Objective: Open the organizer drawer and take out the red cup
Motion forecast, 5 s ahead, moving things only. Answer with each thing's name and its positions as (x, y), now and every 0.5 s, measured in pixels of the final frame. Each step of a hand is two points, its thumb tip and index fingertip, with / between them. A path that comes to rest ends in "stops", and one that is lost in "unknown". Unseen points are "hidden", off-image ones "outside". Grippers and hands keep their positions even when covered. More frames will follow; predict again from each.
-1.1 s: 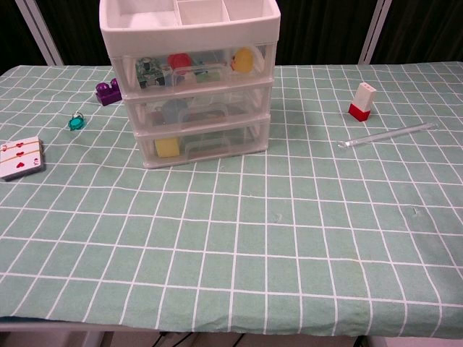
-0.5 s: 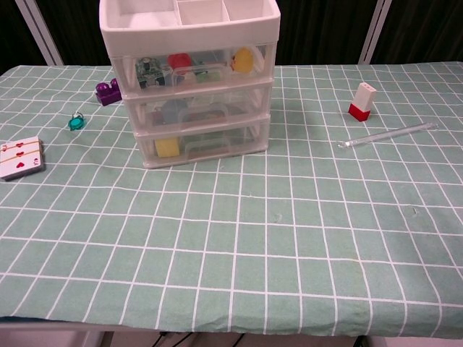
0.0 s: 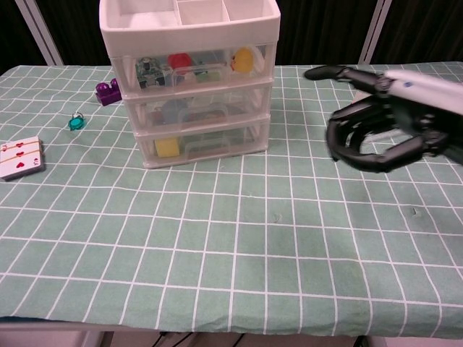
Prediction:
clear plastic drawer: (193, 58) (193, 58) (192, 57) (186, 60) (189, 70) (190, 66) (190, 66) (192, 74) (195, 95) (198, 99) (198, 99)
small red cup: (179, 62) (179, 62) (178, 61) (173, 64) (175, 75) (178, 72) (177, 72) (177, 80) (182, 98) (180, 104) (180, 104)
yellow rubber duck: (242, 61) (242, 61) (241, 60) (237, 64) (243, 76) (244, 72) (244, 72) (248, 80) (258, 100) (260, 104) (260, 104)
green toy vehicle: (150, 72) (150, 72) (148, 72) (142, 74) (142, 89) (144, 84) (144, 84) (145, 93) (146, 115) (146, 119) (146, 120)
teal binder clip: (205, 68) (205, 68) (204, 67) (199, 69) (203, 79) (203, 75) (203, 75) (206, 83) (213, 101) (213, 106) (213, 106)
black and silver robot hand: (333, 147)/(305, 74) (216, 131)/(201, 93) (184, 115)/(174, 80) (186, 113)/(166, 86) (193, 132)/(169, 103) (226, 141)/(198, 88) (265, 93)/(232, 34) (271, 102)/(239, 67) (287, 114)/(250, 103) (299, 118)/(246, 48) (246, 71)/(206, 39)

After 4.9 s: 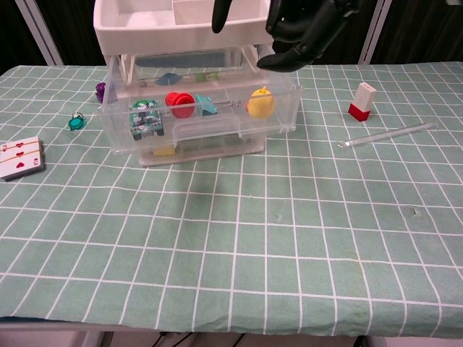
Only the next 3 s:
small red cup: (180, 104) (180, 106) (179, 110) (183, 86) (251, 75) (321, 155) (284, 215)
black and silver robot hand: (258, 64)/(216, 30) (198, 98)/(167, 74) (193, 112)/(165, 94) (195, 88)/(174, 73) (262, 82)/(240, 61) (333, 164)/(310, 143) (295, 223)/(275, 205)

